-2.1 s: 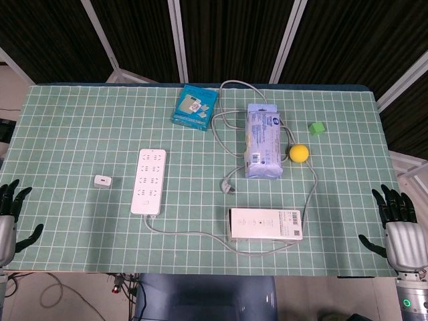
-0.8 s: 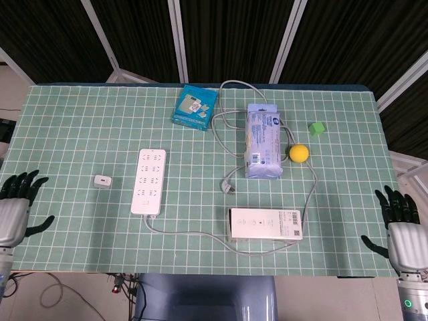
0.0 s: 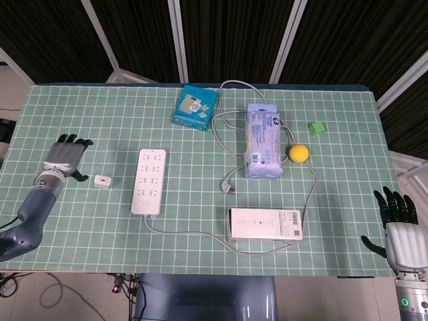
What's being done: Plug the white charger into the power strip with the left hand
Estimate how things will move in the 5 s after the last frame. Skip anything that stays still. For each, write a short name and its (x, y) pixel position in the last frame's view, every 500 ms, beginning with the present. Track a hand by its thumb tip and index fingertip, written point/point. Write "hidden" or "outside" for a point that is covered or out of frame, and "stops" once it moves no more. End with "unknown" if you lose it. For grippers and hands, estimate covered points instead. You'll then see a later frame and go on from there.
white charger: (102, 182) (102, 182) (102, 182) (102, 182) (102, 182) (102, 182) (102, 182) (103, 181) (106, 177) (113, 173) (120, 181)
left hand: (87, 177)/(92, 143) (98, 187)/(105, 156) (105, 189)/(112, 165) (106, 189)/(113, 169) (104, 189)/(110, 171) (102, 189)/(107, 173) (103, 188)/(108, 174) (105, 187)/(110, 174) (108, 182)/(112, 169) (115, 179)/(116, 166) (120, 187)/(122, 174)

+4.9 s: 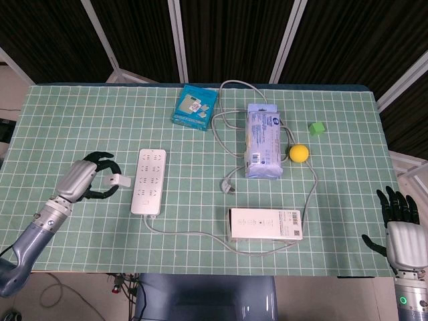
white charger: (118, 181) (131, 182) (138, 185) (141, 186) (142, 187) (143, 189) stops
left hand: (117, 187)/(119, 174) (132, 189)/(135, 176) (140, 191)/(143, 179) (143, 192)/(146, 180) (143, 193)/(147, 181) (145, 194)/(148, 183) (144, 195)/(148, 183) (145, 194)/(151, 181) (142, 194)/(153, 174) (142, 188)/(152, 169) (144, 189)/(150, 183)
right hand: (363, 235)/(377, 191) (365, 235)/(381, 190) (367, 235)/(383, 190) (367, 235)/(384, 190) (368, 235)/(385, 190) (368, 234)/(385, 189) (368, 234)/(385, 189) (368, 234)/(386, 189) (368, 235)/(386, 190) (370, 235)/(387, 190) (371, 233)/(392, 188)

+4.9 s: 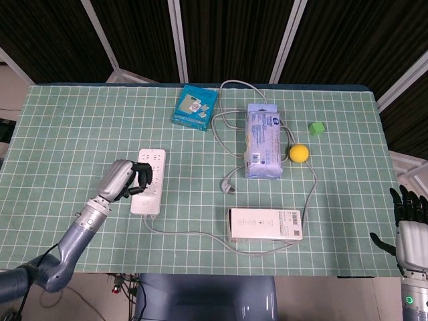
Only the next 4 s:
left hand: (143, 189)/(150, 183) (145, 188)/(151, 183) (151, 193)/(157, 189) (154, 197)/(160, 194) (152, 199)/(159, 195) (152, 199)/(158, 196) (151, 200)/(157, 198) (148, 199)/(155, 197) (140, 187)/(148, 187)
right hand: (371, 233)/(391, 189) (372, 233)/(393, 188) (373, 233)/(395, 188) (374, 232)/(397, 188) (375, 232)/(399, 188) (376, 232)/(401, 188) (377, 231)/(402, 188) (376, 232)/(401, 188) (374, 233)/(398, 189)

